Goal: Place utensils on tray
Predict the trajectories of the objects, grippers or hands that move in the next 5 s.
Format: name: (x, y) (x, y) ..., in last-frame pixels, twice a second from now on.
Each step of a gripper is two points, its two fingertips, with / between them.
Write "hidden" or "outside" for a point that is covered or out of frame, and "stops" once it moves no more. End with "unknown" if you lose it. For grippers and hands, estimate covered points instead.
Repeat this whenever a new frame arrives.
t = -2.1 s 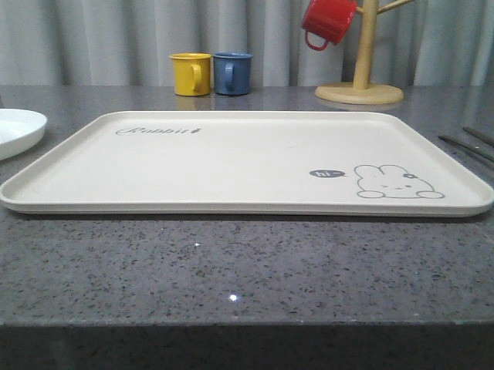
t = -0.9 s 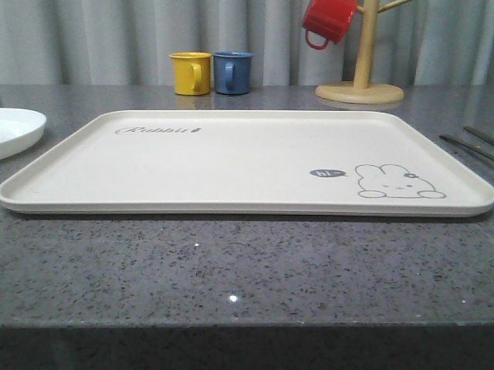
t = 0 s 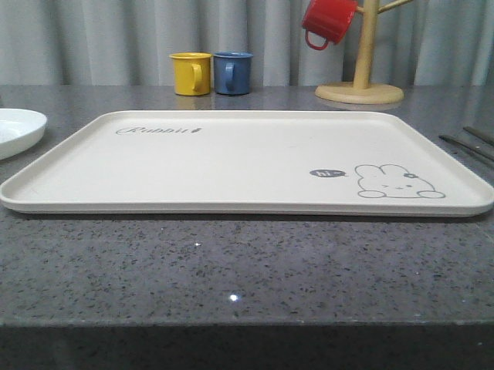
white plate: (18, 133) (18, 133) (18, 133) (18, 133) (18, 132) (23, 120) (62, 79) (128, 107) (154, 156) stops
robot's left gripper: outside outside outside outside outside outside outside (87, 83)/(88, 83) (93, 124)/(110, 120) (102, 26)/(124, 20) outside

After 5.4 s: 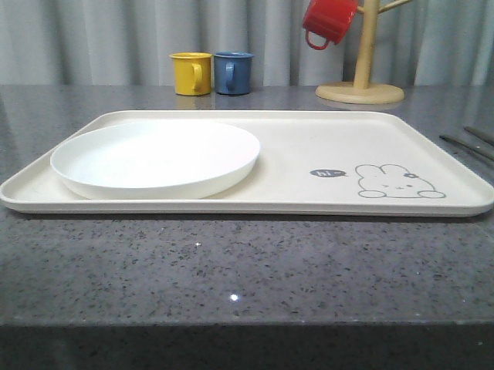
metal fork: (469, 148) (469, 148) (469, 148) (469, 148) (466, 148) (461, 107) (360, 115) (324, 149) (323, 156) (323, 163) (323, 163)
robot's right gripper: outside outside outside outside outside outside (353, 105)/(360, 105) (325, 138)/(332, 139) (320, 132)/(350, 134) (491, 64)/outside outside

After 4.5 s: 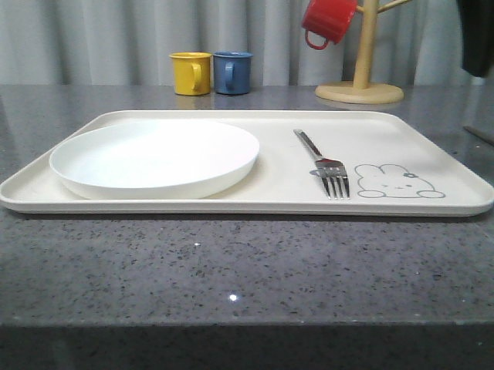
pair of metal chopsticks: (480, 136) (480, 136) (480, 136) (480, 136) (480, 136) (456, 131) (394, 120) (367, 142) (366, 157) stops
robot's right gripper: (492, 65)/outside outside outside outside outside outside (400, 97)/(415, 99) (372, 144)/(388, 147) (372, 122)/(403, 126) outside outside

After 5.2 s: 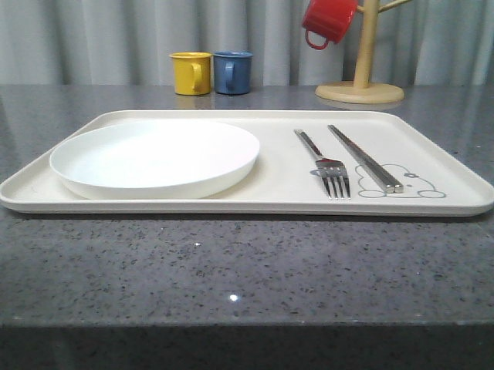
metal spoon: hidden hidden hidden (447, 123) (417, 152) (415, 161) stops
robot's right gripper: outside outside outside (431, 110)/(438, 111) (407, 149)/(418, 151) (415, 85)/(444, 89) outside outside outside outside outside

